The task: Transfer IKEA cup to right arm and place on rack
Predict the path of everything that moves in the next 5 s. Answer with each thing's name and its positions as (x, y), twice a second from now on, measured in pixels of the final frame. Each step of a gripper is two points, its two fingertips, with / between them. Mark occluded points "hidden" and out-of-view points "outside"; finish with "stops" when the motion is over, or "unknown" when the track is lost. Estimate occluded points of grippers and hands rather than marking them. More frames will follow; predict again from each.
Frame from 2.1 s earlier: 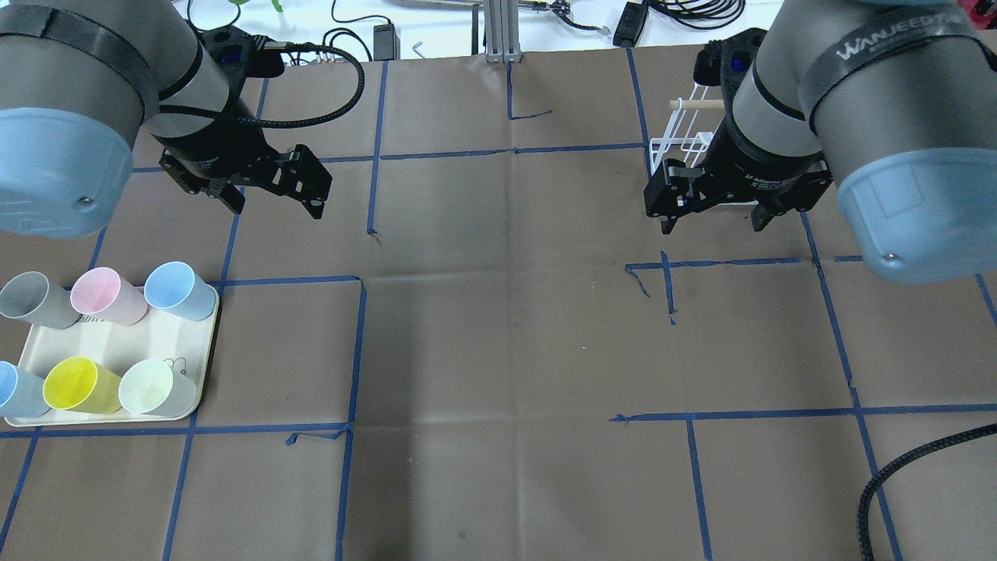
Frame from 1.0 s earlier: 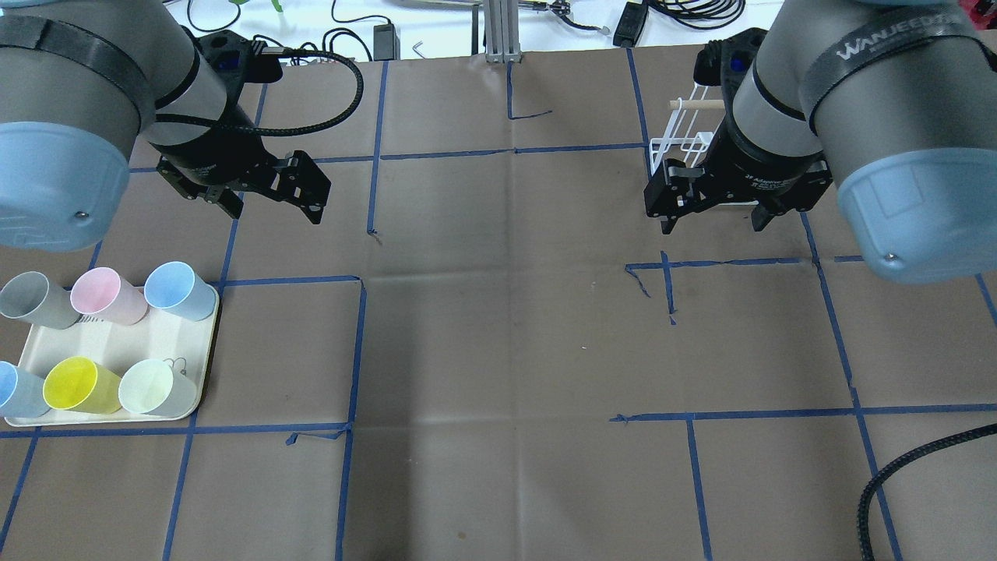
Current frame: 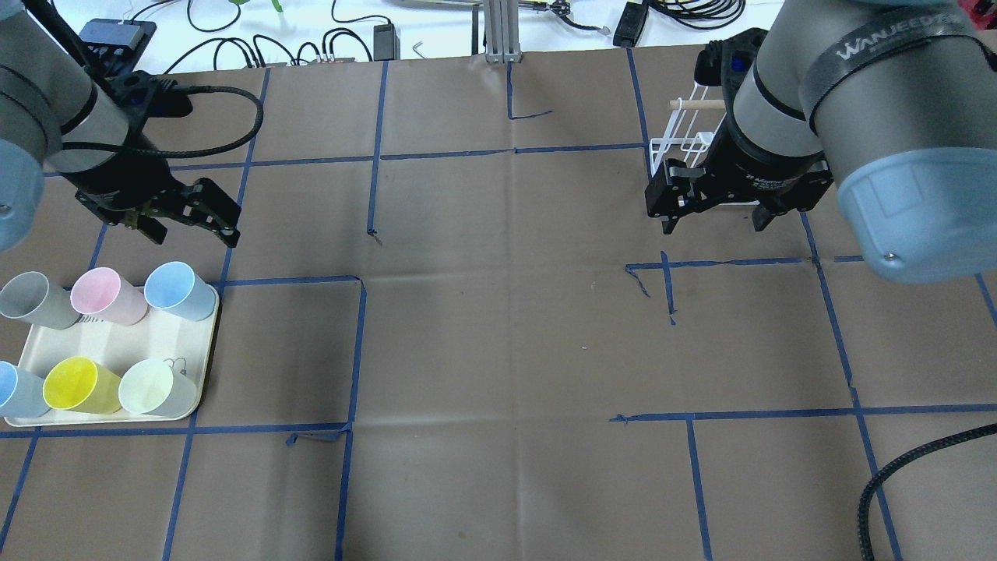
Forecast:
light blue cup: (181, 291) (181, 291) (181, 291) (181, 291) (181, 291) (181, 291) (177, 290) (151, 270) (104, 223) (152, 181) (242, 143)
robot's left gripper: (167, 238)/(234, 241) (99, 258)/(163, 265) (120, 271)/(181, 278) (147, 277)/(204, 279) (165, 282)/(220, 283) (170, 285)/(221, 286) (192, 287)/(200, 287) (169, 262)/(170, 262) (116, 210)/(118, 210) (161, 162)/(162, 162) (250, 138)/(251, 138)
robot's right gripper: (668, 227)/(750, 225) (668, 228)/(750, 226) (667, 227)/(750, 226) (668, 228)/(750, 226) (668, 226)/(750, 225) (668, 226)/(750, 225) (668, 227)/(750, 225) (664, 221)/(747, 221) (613, 174)/(687, 191) (571, 138)/(633, 173) (550, 99)/(593, 152)

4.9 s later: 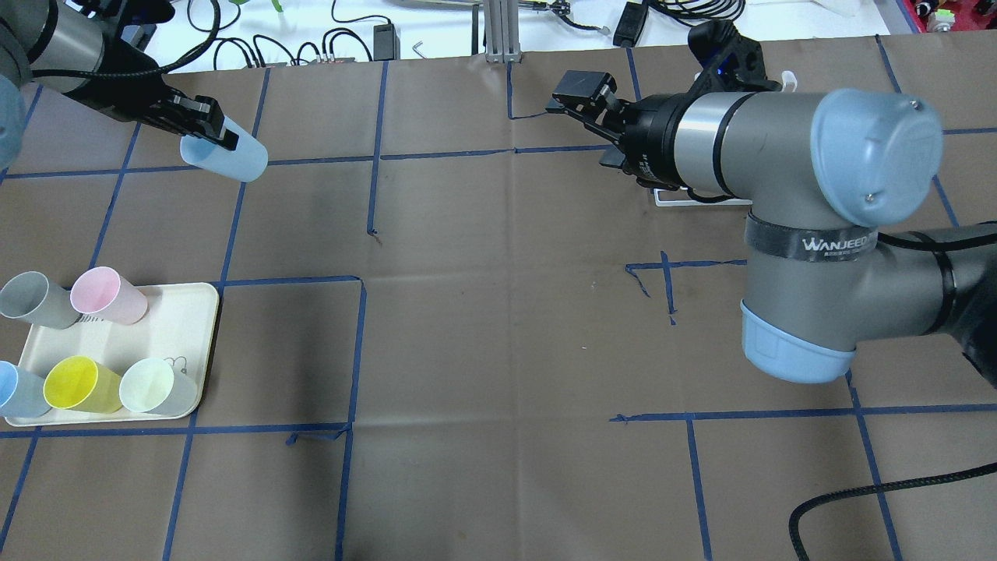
light blue cup: (224, 150) (316, 114) (376, 113) (432, 135) (452, 147) (458, 151) (458, 142) (471, 143) stops
robot's left gripper: (235, 143)/(236, 143) (318, 116)/(318, 117) (374, 130)/(375, 131) (433, 157)/(434, 158) (451, 178)/(452, 179) (455, 176)/(455, 178) (455, 167)/(456, 168) (466, 168)/(467, 169) (477, 172)/(477, 173) stops
robot's right gripper: (553, 104)/(600, 155) (551, 81)/(580, 142) (559, 81)/(573, 149) (560, 80)/(572, 147) (560, 91)/(562, 161) (540, 107)/(539, 177) (524, 109)/(523, 180) (500, 100)/(502, 170) (495, 92)/(497, 163) (496, 105)/(499, 175) (496, 107)/(498, 176)

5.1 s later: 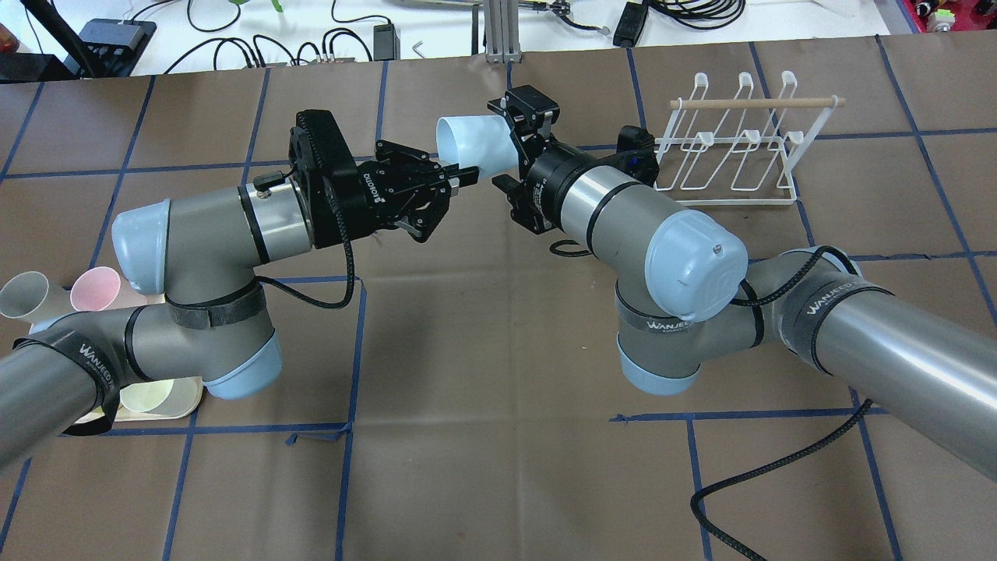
light blue cup: (478, 143) (478, 143) (478, 144) (478, 145) (484, 139) (496, 125) (572, 76) (630, 69) (681, 46) (703, 36) (718, 41)
robot's left gripper: (477, 171)/(478, 173) (477, 171)/(477, 172) (477, 171)/(477, 172) (470, 162)/(475, 169) (446, 142)/(476, 182) (371, 115)/(411, 157) (295, 100)/(344, 120) (262, 106)/(318, 111) (267, 125)/(330, 125) (232, 161)/(305, 160) (217, 192)/(295, 190)
robot's right gripper: (495, 106)/(498, 175) (490, 106)/(493, 172) (484, 113)/(486, 164) (483, 113)/(486, 164) (484, 113)/(487, 163) (502, 93)/(503, 144) (577, 41)/(584, 89) (628, 31)/(657, 60) (664, 25)/(705, 32) (679, 14)/(722, 11) (701, 26)/(742, 23)

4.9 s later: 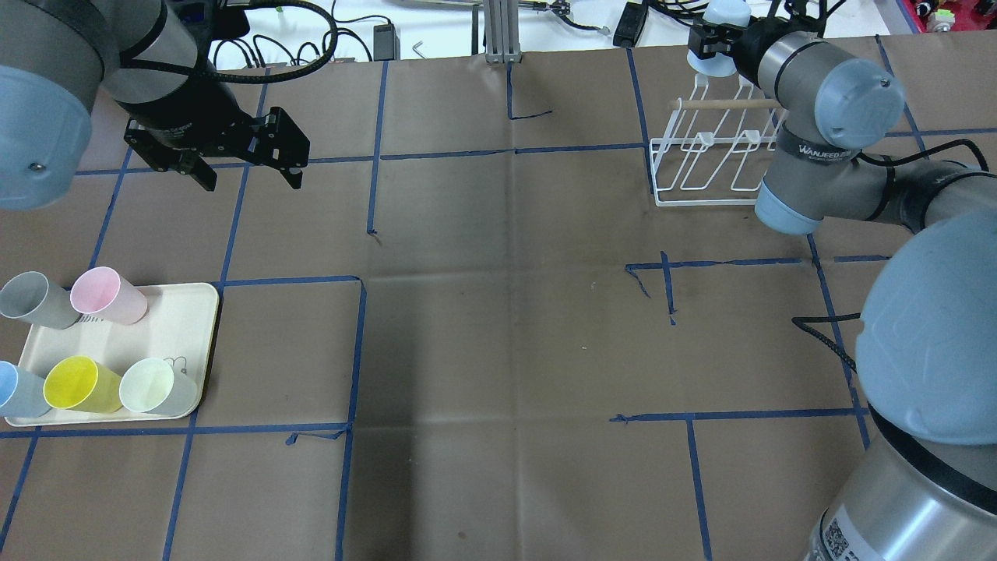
light blue cup: (718, 39) (717, 48) (698, 56) (693, 61) (694, 72) (696, 98) stops
white cup: (157, 388) (157, 388) (157, 388) (157, 388) (157, 388) (157, 388) (157, 388) (156, 386) (131, 361) (74, 301) (82, 217)
robot's left gripper: (218, 185)/(296, 183) (205, 241)/(281, 243) (151, 314)/(223, 316) (104, 357)/(172, 357) (112, 369)/(176, 369) (136, 377)/(196, 377) (148, 383)/(206, 383) (162, 387)/(195, 388) (157, 366)/(159, 366) (93, 298)/(95, 298) (85, 211)/(87, 211)
robot's right gripper: (697, 24)/(738, 21) (699, 36)/(739, 32) (677, 43)/(717, 39) (674, 46)/(713, 42) (673, 55)/(713, 51) (667, 59)/(721, 54) (671, 42)/(726, 36) outside (589, 10)/(648, 21) (563, 49)/(608, 89) (558, 51)/(580, 112)

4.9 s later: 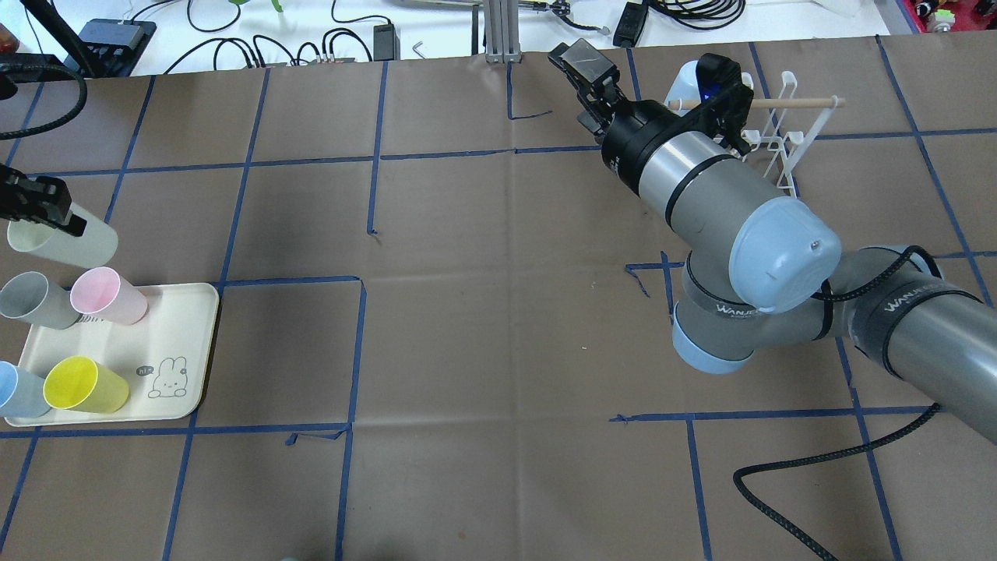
white cup: (62, 235) (161, 144) (259, 53) (332, 36) (391, 63) (449, 91) (454, 95) (456, 98) stops
robot's left gripper: (78, 232)/(80, 232) (146, 109)/(148, 109) (256, 31)/(257, 32) (360, 60)/(361, 61) (416, 91)/(417, 92) (451, 115)/(452, 116) (454, 122)/(455, 124) (456, 123)/(457, 124) (458, 124)/(459, 126) stops
robot's right gripper: (558, 52)/(584, 109) (564, 45)/(576, 111) (564, 47)/(576, 111) (564, 47)/(576, 111) (564, 47)/(576, 111) (565, 46)/(577, 111) (571, 53)/(572, 122) (567, 71)/(565, 139) (529, 71)/(531, 139) (506, 77)/(506, 144) (493, 72)/(493, 141)

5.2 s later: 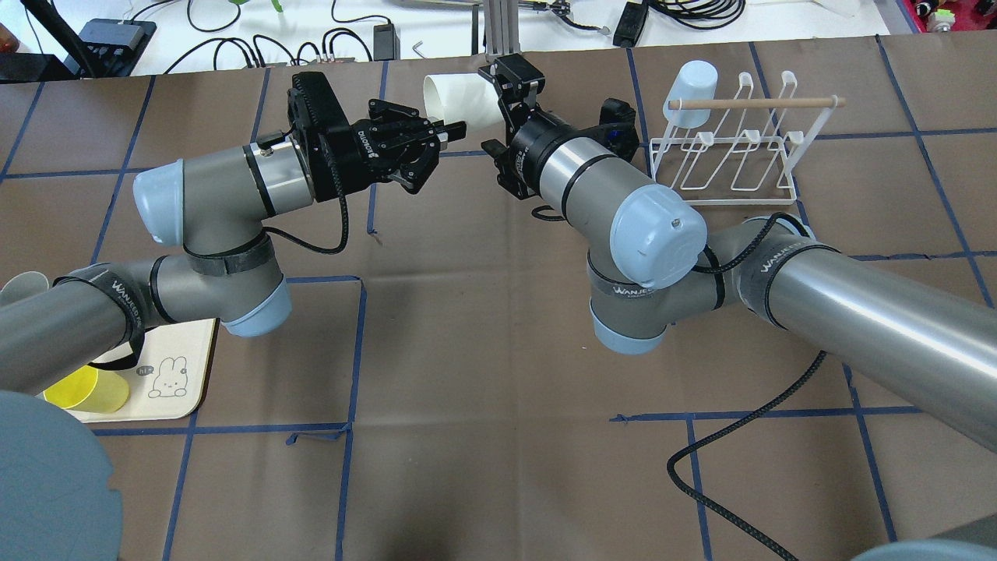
white cup: (464, 101) (464, 101) (464, 101) (464, 101) (464, 101) (464, 101) (464, 100) (481, 88) (542, 61) (611, 39) (639, 30)
robot's left gripper: (464, 126)/(465, 127) (464, 126)/(465, 127) (464, 126)/(465, 127) (464, 125)/(465, 127) (464, 125)/(465, 126) (457, 113)/(467, 129) (437, 99)/(466, 145) (385, 84)/(419, 129) (322, 65)/(359, 103) outside/(351, 23) outside/(339, 10)
robot's right gripper: (487, 72)/(488, 140) (480, 60)/(482, 128) (477, 55)/(477, 123) (473, 61)/(473, 126) (470, 66)/(471, 117) (470, 66)/(470, 114) (470, 65)/(471, 113) (478, 58)/(478, 106) (555, 18)/(558, 65) outside/(632, 32) outside/(705, 6)

